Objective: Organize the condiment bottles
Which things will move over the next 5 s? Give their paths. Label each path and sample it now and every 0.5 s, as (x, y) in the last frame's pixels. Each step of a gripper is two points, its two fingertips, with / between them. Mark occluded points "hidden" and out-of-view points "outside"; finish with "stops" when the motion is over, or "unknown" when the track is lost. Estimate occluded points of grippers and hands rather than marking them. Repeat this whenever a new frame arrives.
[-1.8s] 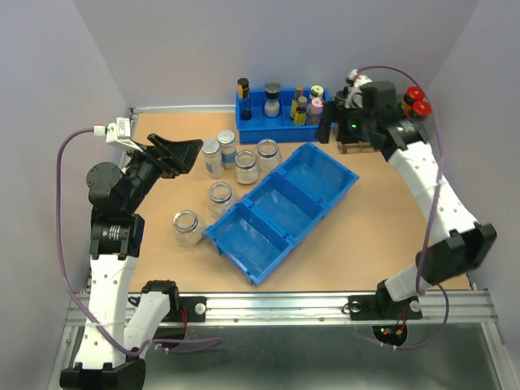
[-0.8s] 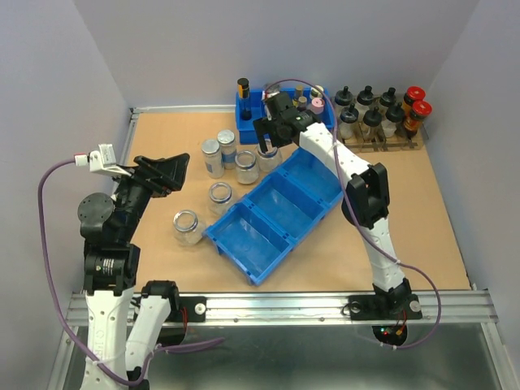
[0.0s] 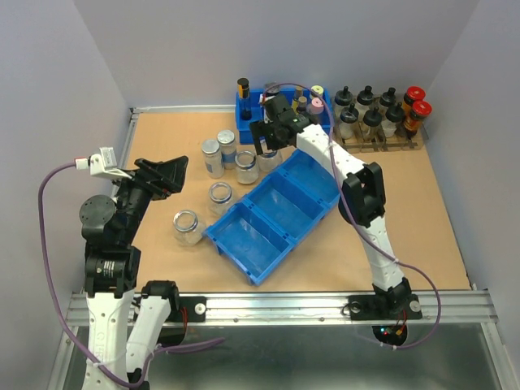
round glass jar with silver lid: (269, 155) (270, 155) (271, 154) (274, 153) (301, 146) (318, 159) (325, 176) (326, 183) stops
robot's left gripper: (163, 160)/(186, 153) (164, 160)/(188, 153) (166, 162)/(189, 155) (167, 163)/(191, 156) (169, 159)/(192, 152) (177, 157)/(199, 151) (177, 157)/(199, 151) (177, 157)/(198, 152) (175, 160)/(197, 154) stops
robot's right gripper: (259, 150)/(282, 142) (260, 153)/(282, 146) (260, 153)/(283, 146) (261, 154)/(282, 147) (280, 127)/(304, 120) (307, 171)/(332, 166) (316, 171)/(340, 179) (322, 177)/(340, 192) (322, 173)/(337, 190) (323, 169)/(341, 188) (306, 128)/(333, 142)

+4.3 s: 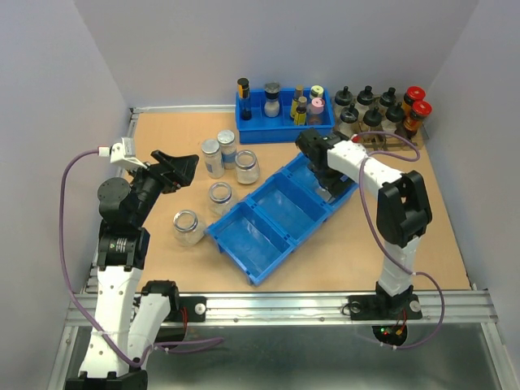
round glass jar with silver lid: (326, 184) (326, 184) (326, 184) (326, 184) hidden hidden hidden (326, 184) (326, 184) (327, 185) (337, 192)
round glass jar with silver lid: (247, 167) (247, 167) (247, 167) (247, 167) (247, 167) (248, 166) (251, 164) (269, 153) (299, 139) (304, 163) (311, 175)
robot's left gripper: (174, 160)/(197, 154) (174, 162)/(197, 156) (173, 162)/(195, 156) (170, 165)/(193, 159) (167, 168)/(192, 162) (167, 169)/(191, 163) (168, 168)/(191, 161) stops
robot's right gripper: (323, 173)/(340, 192) (323, 146)/(345, 166) (269, 149)/(296, 148) (236, 159)/(259, 146) (235, 165)/(258, 153) (236, 162)/(257, 154) (240, 162)/(261, 156) (257, 137)/(281, 138) (297, 128)/(320, 137) (301, 151)/(323, 160) (308, 168)/(330, 177)

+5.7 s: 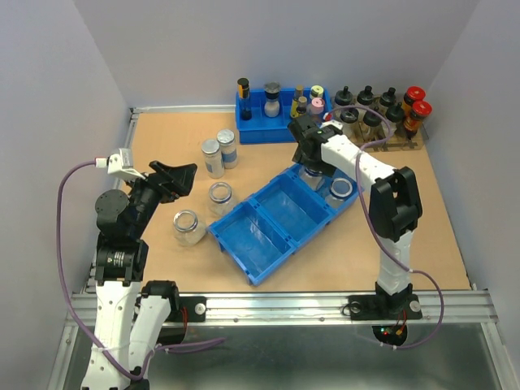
round glass jar with silver lid: (222, 199) (222, 199) (222, 199) (222, 199) (222, 197) (223, 190) (224, 182) (240, 177) (271, 187) (293, 212) (300, 224)
robot's left gripper: (173, 168)/(195, 162) (173, 168)/(195, 162) (169, 168)/(191, 160) (156, 172)/(180, 161) (152, 177)/(176, 165) (149, 177)/(174, 165) (150, 177)/(175, 165) (151, 177)/(175, 165) (154, 172)/(178, 161) (158, 172)/(181, 161) (159, 171)/(182, 161)
robot's right gripper: (307, 161)/(330, 171) (308, 155)/(332, 165) (279, 148)/(306, 148) (215, 198)/(235, 178) (210, 199)/(228, 179) (212, 199)/(227, 183) (214, 195)/(229, 181) (223, 164)/(241, 150) (265, 184)/(281, 167) (286, 206)/(302, 190) (294, 226)/(309, 210)

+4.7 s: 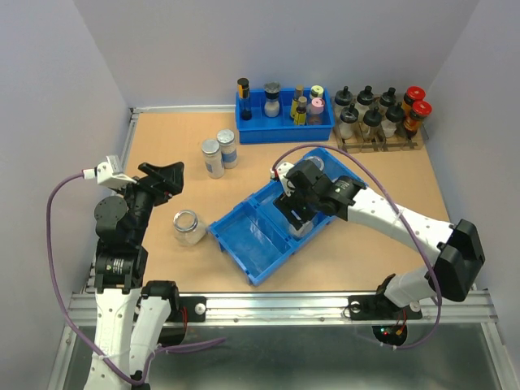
round glass jar with silver lid: (188, 227) (188, 227) (188, 227) (189, 227) (189, 226) (189, 226) (190, 220) (209, 207) (253, 181) (272, 193) (284, 207)
robot's left gripper: (159, 171)/(181, 161) (160, 172)/(182, 161) (159, 172)/(182, 161) (140, 173)/(162, 157) (95, 196)/(111, 169) (92, 204)/(107, 176) (94, 203)/(110, 176) (100, 201)/(116, 174) (105, 197)/(122, 172) (112, 188)/(129, 163) (114, 188)/(131, 164)
robot's right gripper: (291, 218)/(307, 202) (294, 226)/(309, 211) (286, 206)/(308, 186) (224, 188)/(244, 168) (183, 223)/(199, 199) (179, 231)/(196, 210) (182, 224)/(194, 207) (195, 203)/(208, 186) (245, 169)/(261, 153) (269, 196)/(285, 182) (278, 206)/(292, 192)

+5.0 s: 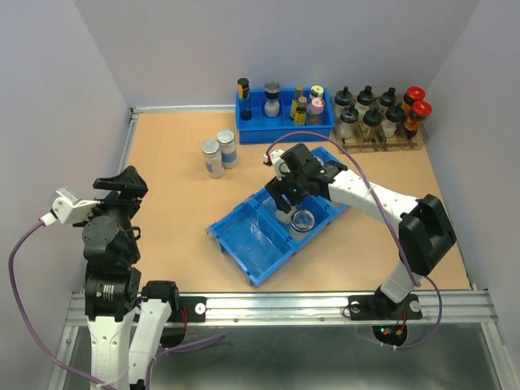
tall white shaker with blue label: (213, 158) (213, 158) (213, 158) (213, 158) (213, 158) (213, 158) (213, 158) (212, 161) (210, 164) (219, 162) (246, 202)
robot's left gripper: (114, 188)/(131, 164) (114, 188)/(131, 164) (116, 186)/(134, 162) (161, 161)/(187, 150) (188, 142)/(213, 146) (195, 144)/(221, 151) (199, 140)/(224, 148) (202, 147)/(223, 153) (201, 155)/(219, 161) (196, 148)/(217, 153) (235, 197)/(255, 205)
robot's right gripper: (278, 206)/(292, 192) (277, 205)/(291, 191) (271, 186)/(291, 168) (249, 150)/(273, 136) (269, 151)/(296, 139) (278, 163)/(305, 151) (280, 165)/(308, 152) (283, 168)/(311, 155) (284, 167)/(311, 155) (286, 165)/(315, 154) (295, 157)/(325, 152)

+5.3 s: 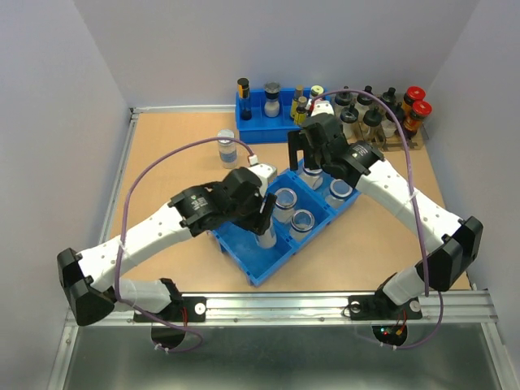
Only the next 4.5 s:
tall white shaker with blue label: (263, 229) (269, 240) (272, 243) (274, 247) stops
tall white shaker with blue label: (227, 149) (227, 149) (227, 149) (227, 149) (227, 149) (227, 149) (227, 149) (224, 150) (217, 156) (231, 196)
robot's left gripper: (250, 214)/(269, 224) (255, 230)/(275, 239) (260, 235)/(285, 247) (258, 199)/(289, 206) (208, 137)/(237, 142) (215, 121)/(239, 130) (215, 129)/(239, 138) (220, 136)/(237, 142) (203, 135)/(222, 139) (223, 181)/(243, 188)
robot's right gripper: (296, 155)/(327, 151) (300, 156)/(331, 152) (302, 158)/(333, 155) (303, 158)/(334, 155) (307, 155)/(338, 152) (310, 155)/(341, 152) stops

